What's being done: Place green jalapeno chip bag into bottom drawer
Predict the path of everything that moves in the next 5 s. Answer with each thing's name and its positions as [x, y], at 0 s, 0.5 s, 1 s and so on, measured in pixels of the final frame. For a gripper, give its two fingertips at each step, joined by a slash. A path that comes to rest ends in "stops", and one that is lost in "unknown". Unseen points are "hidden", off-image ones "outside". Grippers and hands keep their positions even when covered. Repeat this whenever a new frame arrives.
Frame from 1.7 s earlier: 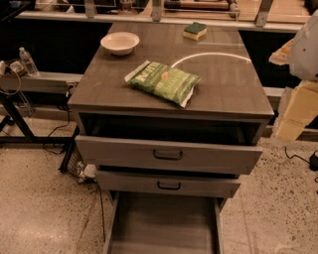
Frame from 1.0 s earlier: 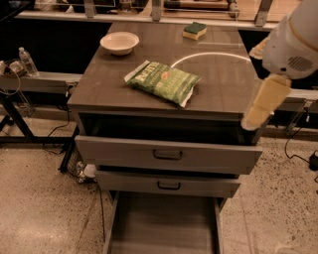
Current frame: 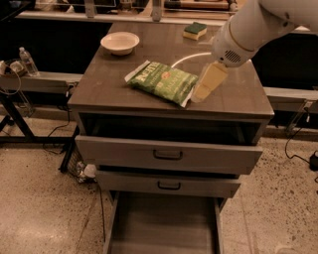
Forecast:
green jalapeno chip bag: [163, 83] [163, 83] [162, 82] [160, 79] [162, 75] [173, 68] [192, 63] [208, 73] [223, 99] [238, 125] [240, 151]
robot gripper: [195, 100]/[209, 43] [180, 96]/[198, 45] [172, 95]/[189, 54] [169, 92]/[180, 67] [174, 81]/[180, 68] [187, 69]/[191, 61] [207, 66]/[210, 60] [224, 76]/[227, 70] [241, 102]/[244, 95] [258, 127]/[261, 119] [260, 154]/[262, 145]

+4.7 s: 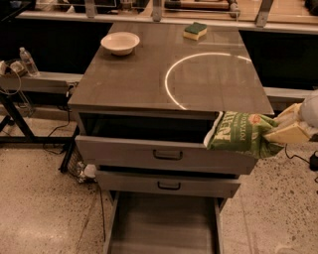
green jalapeno chip bag: [243, 134] [239, 160] [234, 186] [226, 204] [214, 206] [203, 209] [197, 212] [191, 216] [187, 221] [185, 224] [182, 226]
robot gripper: [264, 136]/[266, 128] [258, 163]/[259, 154] [251, 190]/[253, 180] [243, 209]/[244, 199] [230, 212]/[231, 202] [220, 216]/[221, 206] [212, 219]/[213, 209] [204, 222]/[205, 213] [200, 226]/[201, 217] [197, 229]/[198, 220] [193, 231]/[194, 220]

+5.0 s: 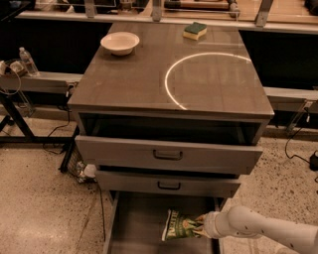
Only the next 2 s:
green jalapeno chip bag: [182, 226] [182, 232] [183, 238] [183, 243] [183, 243]
robot gripper: [193, 231]/[194, 220] [193, 239]/[193, 217] [194, 248]/[192, 214] [197, 252]/[195, 214] [205, 250]/[209, 221]

